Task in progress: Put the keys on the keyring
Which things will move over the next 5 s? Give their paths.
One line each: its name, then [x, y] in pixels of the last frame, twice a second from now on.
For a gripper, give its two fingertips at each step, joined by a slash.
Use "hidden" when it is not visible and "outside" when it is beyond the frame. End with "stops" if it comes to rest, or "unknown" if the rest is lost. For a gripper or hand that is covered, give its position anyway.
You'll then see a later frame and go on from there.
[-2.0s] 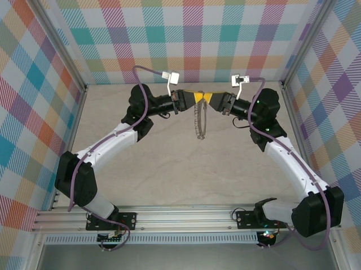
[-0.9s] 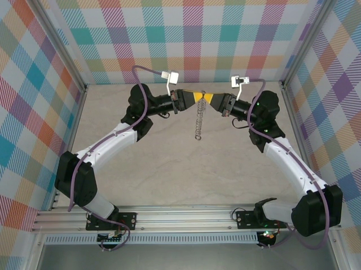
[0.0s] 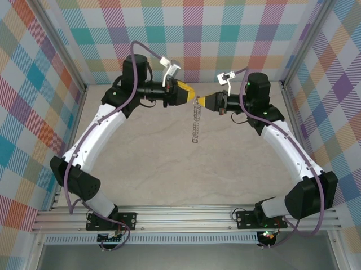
large metal keyring with small rings: [196, 119] [197, 120] [197, 120] [197, 120] [197, 121] [197, 120] [200, 120] [195, 116] [197, 111] [198, 113] [197, 116]
key with purple tag: [200, 109] [201, 110] [201, 110] [201, 110] [200, 110] [201, 110] [203, 111] [200, 104] stops
robot's left gripper: [193, 91]/[194, 94] [195, 101]/[195, 103] [195, 99]/[196, 102] [195, 97]/[197, 100] [195, 100]/[197, 103] [197, 101]/[198, 102] [199, 103]/[199, 103] [197, 94]/[197, 94] stops
robot's right gripper: [199, 100]/[199, 100] [199, 103]/[199, 103] [200, 102]/[200, 102] [200, 102]/[200, 102] [200, 101]/[200, 101] [200, 101]/[200, 101] [206, 101]/[207, 100] [215, 107]/[219, 107] [200, 112]/[207, 109] [198, 106]/[204, 104] [199, 106]/[203, 104]

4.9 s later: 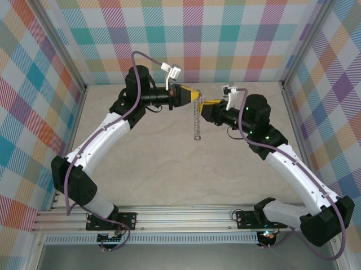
large metal keyring with small rings: [197, 115] [194, 116] [192, 114] [190, 112] [189, 110] [190, 110] [191, 110] [192, 110] [194, 110] [197, 110] [198, 109]
robot's right gripper: [199, 105]/[204, 103] [199, 106]/[200, 106] [195, 112]/[195, 112] [189, 116]/[192, 115] [212, 105]/[216, 104] [194, 105]/[196, 105] [210, 102]/[213, 101] [203, 94]/[205, 95] [198, 99]/[198, 99] [191, 106]/[191, 106] [216, 96]/[219, 95]

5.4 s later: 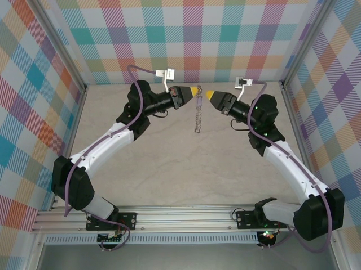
large metal keyring with small rings: [199, 109] [196, 109] [197, 109] [197, 111] [197, 112] [196, 114] [196, 115] [196, 117] [197, 119] stops
key with purple tag: [199, 100] [198, 100] [198, 101] [199, 103] [199, 105] [199, 106] [199, 108] stops
robot's left gripper: [197, 90]/[197, 90] [197, 89]/[197, 89] [198, 89]/[198, 89] [198, 90]/[198, 90] [198, 89]/[198, 89] [192, 86]/[197, 88] [195, 88]/[197, 90] [196, 98]/[197, 99] [197, 99]/[198, 101] [197, 98]/[198, 100] [194, 93]/[196, 96]
robot's right gripper: [207, 93]/[209, 94] [206, 92]/[207, 92] [201, 93]/[201, 94] [200, 92]/[201, 93] [199, 90]/[199, 90] [202, 92]/[202, 92] [200, 100]/[200, 100] stops

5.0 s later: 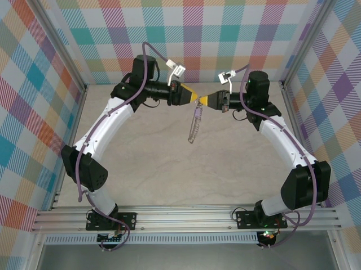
large metal keyring with small rings: [196, 120] [197, 115] [198, 119] [193, 120] [197, 121] [200, 113] [204, 113] [197, 113] [195, 110] [193, 113] [194, 113]
key with purple tag: [198, 110] [198, 109] [198, 110] [197, 110] [199, 110] [200, 106] [204, 103] [203, 103] [201, 102] [200, 105] [197, 105]
robot's left gripper: [194, 93]/[196, 96] [196, 95]/[198, 98] [197, 97]/[198, 99] [199, 100]/[200, 102] [200, 102]/[200, 102] [200, 97]/[200, 97] [202, 95]/[202, 95] [203, 94]/[203, 94] [203, 94]/[203, 94] [202, 95]/[202, 95] [200, 97]/[200, 97]
robot's right gripper: [200, 100]/[200, 100] [200, 99]/[200, 99] [200, 99]/[200, 99] [200, 98]/[200, 98] [202, 96]/[203, 95] [215, 101]/[219, 101] [204, 108]/[207, 106] [202, 106]/[206, 104] [200, 103]/[201, 102] [199, 105]/[199, 105] [195, 107]/[195, 107]

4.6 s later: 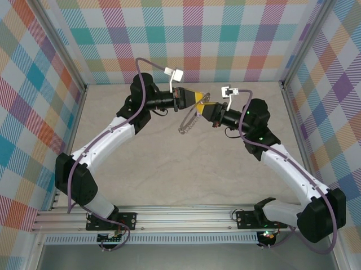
large metal keyring with small rings: [193, 113] [194, 113] [194, 113] [193, 112] [191, 112] [194, 112] [193, 114] [193, 117] [197, 120] [199, 122] [196, 121]
key with purple tag: [200, 105] [197, 106] [195, 106] [195, 105] [194, 104] [194, 104] [194, 106] [194, 108] [196, 111] stops
robot's left gripper: [202, 95]/[202, 95] [199, 97]/[199, 97] [195, 97]/[195, 97] [193, 95]/[194, 95] [194, 94]/[194, 94] [194, 94]/[194, 94] [194, 94]/[195, 95] [187, 89]/[191, 93] [191, 97]/[193, 100] [193, 100]/[194, 103] [195, 101]/[197, 104]
robot's right gripper: [198, 106]/[198, 106] [195, 108]/[196, 108] [210, 105]/[213, 105] [202, 98]/[203, 98] [198, 93]/[200, 93] [196, 91]/[197, 91] [195, 91]/[195, 91] [199, 96]/[199, 96] [199, 101]/[199, 101] stops

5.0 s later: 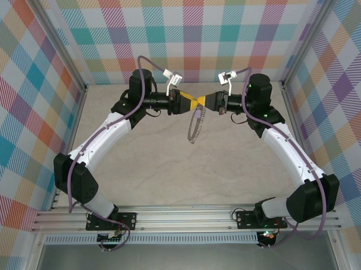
large metal keyring with small rings: [196, 121] [193, 120] [197, 117] [199, 115] stops
key with purple tag: [198, 112] [197, 111] [199, 109] [201, 107] [202, 105] [203, 107] [203, 109] [203, 111] [204, 112] [203, 110] [203, 108]
robot's left gripper: [196, 101]/[197, 104] [196, 100]/[198, 102] [199, 100]/[199, 100] [201, 95]/[201, 95] [202, 94]/[202, 94] [204, 98]/[204, 98] [204, 98]/[204, 98] [204, 98]/[204, 98] [204, 97]/[204, 98] stops
robot's right gripper: [198, 100]/[198, 100] [198, 99]/[198, 99] [200, 97]/[200, 97] [214, 98]/[217, 96] [211, 111]/[215, 110] [202, 109]/[206, 106] [200, 110]/[201, 110] [204, 110]/[204, 110] [204, 108]/[204, 108] stops

